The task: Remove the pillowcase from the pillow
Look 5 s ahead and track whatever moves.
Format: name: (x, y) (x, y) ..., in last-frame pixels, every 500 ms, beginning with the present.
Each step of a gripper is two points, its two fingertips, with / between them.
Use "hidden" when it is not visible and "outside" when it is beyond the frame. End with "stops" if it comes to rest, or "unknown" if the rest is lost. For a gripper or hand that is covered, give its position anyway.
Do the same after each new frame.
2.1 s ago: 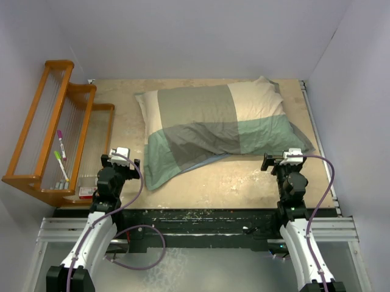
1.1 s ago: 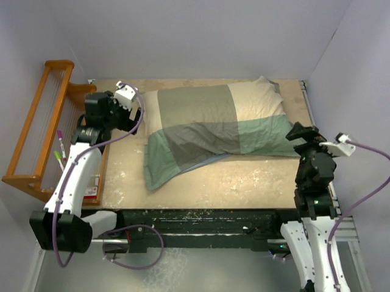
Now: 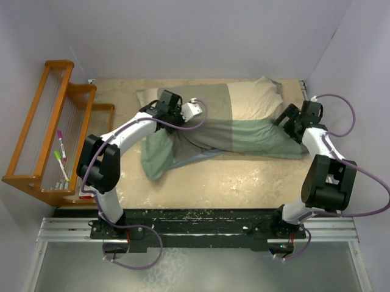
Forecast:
white pillow: (214, 121) (188, 114) (175, 107) (170, 100) (194, 102) (232, 120) (223, 122) (203, 121) (205, 121) (211, 111) (210, 101)
green, beige and blue pillowcase: (216, 124) (184, 118) (175, 109) (168, 101) (195, 105) (235, 127) (226, 128) (204, 127) (206, 127) (211, 115) (210, 104)
robot's left gripper: (174, 125)/(175, 127) (155, 116)/(165, 133) (174, 115)/(180, 139) (164, 110)/(169, 118) (189, 90)/(189, 90) (193, 99)/(194, 100) (155, 102)/(168, 125) (160, 95)/(169, 121) (179, 101)/(182, 119) (190, 91)/(190, 91) (184, 53)/(184, 53)
robot's right gripper: (274, 123)/(290, 135) (236, 125)/(237, 125) (201, 93)/(202, 93) (178, 87)/(178, 87) (220, 75)/(220, 75) (216, 83)/(216, 83) (200, 80)/(200, 80) (178, 81)/(178, 81) (177, 86)/(177, 86) (189, 82)/(201, 81) (224, 111)/(247, 101)

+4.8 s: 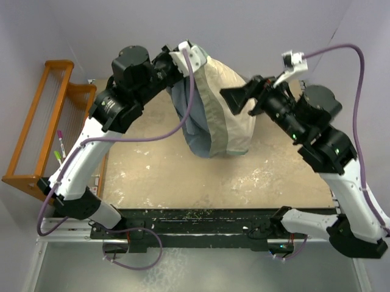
white pillow: (212, 102) (207, 99) (201, 91) (175, 91) (162, 91) (167, 88) (176, 82) (170, 83) (170, 83) (171, 82) (174, 80)
green, beige and blue pillowcase: (212, 105) (207, 102) (200, 95) (174, 90) (162, 87) (167, 84) (177, 77) (172, 79) (171, 78) (171, 77) (174, 74)
robot's left gripper: (186, 54)/(186, 54) (179, 51)/(179, 51) (169, 58)/(169, 58) (117, 49)/(141, 66) (151, 95)/(159, 115) (166, 104)/(167, 120) (164, 69)/(165, 71) (147, 48)/(147, 48) (170, 31)/(170, 31) (178, 39)/(178, 39) (168, 37)/(168, 37)
robot's right gripper: (221, 89)/(244, 84) (213, 132)/(234, 116) (207, 99)/(207, 99) (190, 56)/(190, 55) (186, 53)/(186, 52) (195, 54)/(195, 53) (199, 63)/(199, 63) (187, 66)/(194, 65) (220, 68)/(242, 64) (166, 110)/(185, 96) (195, 91)/(215, 86)

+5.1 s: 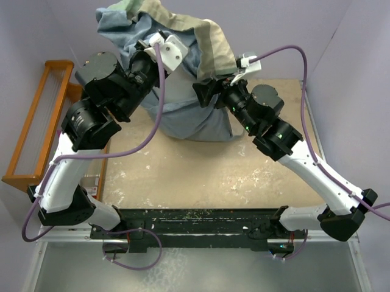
white pillow: (175, 79) (175, 95) (186, 103) (192, 102) (177, 97) (169, 94) (148, 105) (161, 106) (175, 104) (169, 95) (171, 92)
green, beige and blue pillowcase: (177, 73) (176, 89) (188, 98) (193, 96) (173, 88) (162, 86) (136, 97) (150, 104) (155, 117) (147, 113) (154, 115)
robot's left gripper: (170, 44)/(170, 44) (183, 59)/(183, 59) (211, 71)/(211, 71) (209, 74)/(209, 74) (204, 75)/(204, 75) (187, 57)/(187, 57) (188, 31)/(188, 31) (176, 19)/(176, 19) (152, 12)/(152, 12) (95, 3)/(131, 24) (106, 42)/(137, 63)
robot's right gripper: (194, 84)/(214, 78) (179, 120)/(198, 110) (176, 116)/(201, 106) (204, 102)/(230, 93) (184, 93)/(204, 81) (182, 80)/(182, 80) (157, 105)/(157, 105) (177, 118)/(177, 118) (201, 124)/(201, 124) (196, 94)/(196, 94) (197, 86)/(197, 86)

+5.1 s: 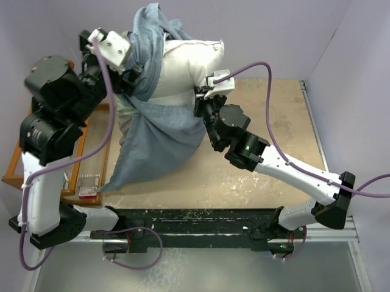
white pillow: (172, 91) (186, 82) (202, 80) (214, 86) (216, 96) (215, 102) (205, 99) (194, 102) (195, 117) (195, 120) (203, 123)
green, beige and blue pillowcase: (155, 116) (166, 107) (175, 117) (181, 129) (186, 130) (184, 135) (174, 108) (152, 112) (147, 120) (149, 123) (163, 129)
robot's left gripper: (114, 44)/(141, 64) (121, 39)/(122, 40) (108, 43)/(109, 43) (140, 98)/(148, 105) (137, 74)/(157, 94) (179, 128)/(190, 150) (164, 105)/(164, 106) (162, 90)/(162, 90) (171, 105)/(171, 105) (171, 111)/(171, 111) (167, 104)/(173, 116)
robot's right gripper: (197, 86)/(198, 85) (216, 80)/(216, 80) (240, 85)/(240, 85) (248, 89)/(249, 89) (250, 92)/(250, 92) (248, 97)/(248, 97) (238, 114)/(249, 119) (231, 96)/(257, 91) (199, 120)/(217, 99) (205, 124)/(220, 103) (220, 111)/(221, 110)

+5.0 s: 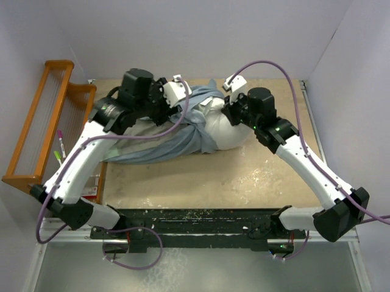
white pillow: (204, 123) (214, 113) (216, 114) (222, 112) (233, 107) (234, 104) (233, 101) (236, 100) (245, 102) (238, 102) (225, 104)
green, beige and blue pillowcase: (165, 129) (174, 116) (174, 114) (175, 112) (179, 108) (186, 104) (188, 103) (187, 102) (192, 99) (187, 94) (174, 97)
robot's left gripper: (164, 98)/(173, 114) (145, 121)/(151, 139) (134, 117)/(134, 117) (125, 96)/(125, 96) (94, 99)/(99, 104) (112, 98)/(121, 112) (123, 115)/(129, 127) (127, 110)/(127, 110) (47, 22)/(47, 22) (171, 107)/(173, 117) (179, 99)/(181, 109)
robot's right gripper: (223, 108)/(224, 108) (231, 96)/(232, 96) (236, 97)/(237, 96) (244, 95)/(244, 95) (273, 88)/(273, 88) (264, 83)/(265, 83) (262, 82)/(262, 82) (264, 80)/(264, 81) (278, 77)/(278, 77) (260, 77)/(260, 77) (240, 72)/(240, 73)

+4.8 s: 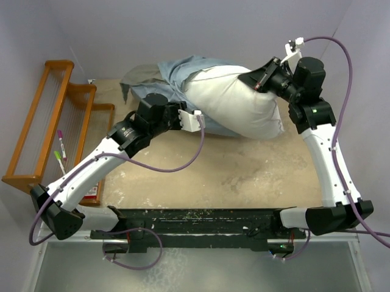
white pillow: (224, 100) (227, 109) (230, 113) (230, 113) (232, 113) (232, 111) (234, 68) (203, 71) (165, 90) (157, 100) (167, 100)
green, beige and blue pillowcase: (177, 91) (173, 102) (185, 86) (185, 86) (185, 86) (185, 86) (206, 106) (202, 125) (190, 132) (183, 125) (182, 108)
robot's left gripper: (177, 104)/(179, 114) (177, 96)/(179, 108) (183, 139)/(181, 148) (183, 126)/(182, 132) (188, 121)/(188, 121) (181, 115)/(181, 115) (177, 52)/(181, 62) (190, 61)/(193, 74) (153, 71)/(157, 87) (147, 81)/(154, 114) (159, 106)/(159, 106)
robot's right gripper: (240, 76)/(240, 76) (252, 74)/(252, 75) (266, 90)/(277, 102) (288, 88)/(307, 104) (237, 145)/(252, 154) (240, 133)/(241, 133) (245, 63)/(246, 63) (211, 67)/(212, 66) (175, 95)/(176, 94) (163, 108)/(164, 107) (174, 112)/(175, 111)

